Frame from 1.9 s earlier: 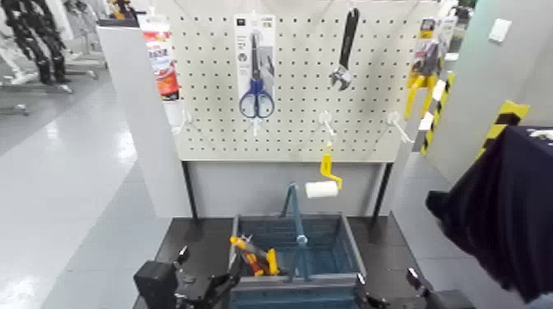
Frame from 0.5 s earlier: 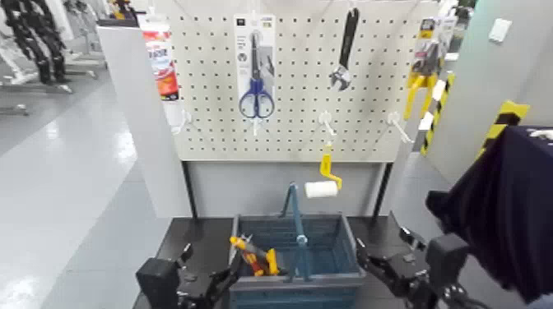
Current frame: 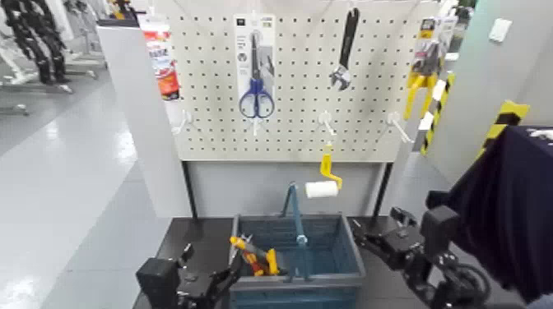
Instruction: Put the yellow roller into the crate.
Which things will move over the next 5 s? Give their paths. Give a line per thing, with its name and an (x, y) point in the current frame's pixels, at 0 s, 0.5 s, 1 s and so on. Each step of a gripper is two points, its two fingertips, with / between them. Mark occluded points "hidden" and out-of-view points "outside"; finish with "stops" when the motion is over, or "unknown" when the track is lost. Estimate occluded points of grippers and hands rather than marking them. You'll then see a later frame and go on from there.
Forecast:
robot's right gripper: (355, 228)/(393, 213) (346, 207)/(381, 189) (339, 195)/(372, 175) (331, 185)/(362, 165) (324, 181)/(353, 162) (318, 176)/(347, 157) (315, 170)/(336, 157) (322, 163)/(324, 162) (325, 162)/(325, 162) stops

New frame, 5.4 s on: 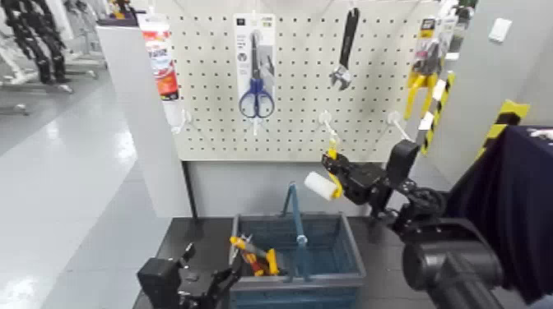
yellow paint roller: (327, 174) (334, 183) (341, 192) (342, 205) (334, 223) (327, 244) (321, 262) (316, 265) stops
robot's right gripper: (326, 158)/(326, 157) (334, 153)/(335, 153) (344, 166)/(345, 165) (344, 190)/(345, 190) (335, 211)/(336, 211) (326, 218)/(334, 217) (323, 220)/(349, 214) (335, 218)/(371, 208) (355, 217)/(401, 206) (363, 245)/(415, 236) (362, 272)/(415, 263)

